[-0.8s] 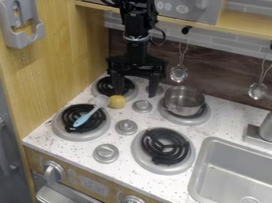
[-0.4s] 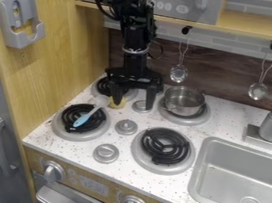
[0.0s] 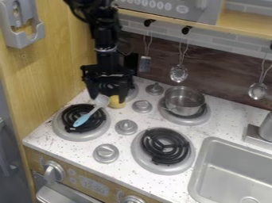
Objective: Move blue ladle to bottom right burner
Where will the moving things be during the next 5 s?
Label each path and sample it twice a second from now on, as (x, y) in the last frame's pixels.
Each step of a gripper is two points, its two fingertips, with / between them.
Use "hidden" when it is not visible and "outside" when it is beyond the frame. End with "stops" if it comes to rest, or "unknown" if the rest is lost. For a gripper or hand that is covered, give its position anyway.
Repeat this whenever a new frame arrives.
ladle with blue handle: (92, 111) (92, 111) (92, 111) (89, 113) (87, 114) (84, 116) (81, 116) (78, 117) stops
black robot gripper: (94, 99)/(122, 103) (82, 111)/(110, 114) (71, 123)/(98, 124) (78, 120)/(97, 121) (86, 118)/(96, 119) (92, 118)/(102, 119) (98, 121)/(113, 122) (104, 124)/(123, 124) (93, 121)/(117, 121) (80, 129)/(107, 125) (79, 144)/(102, 137)

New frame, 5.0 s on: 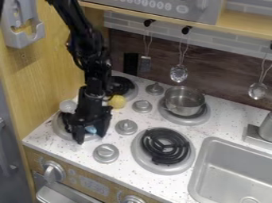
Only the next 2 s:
ladle with blue handle: (78, 117) (79, 116) (81, 115) (125, 118) (152, 130)
black robot gripper: (79, 144)/(102, 137) (84, 139)/(102, 133) (91, 136)/(102, 133) (125, 140)/(138, 138) (147, 154)/(161, 155)

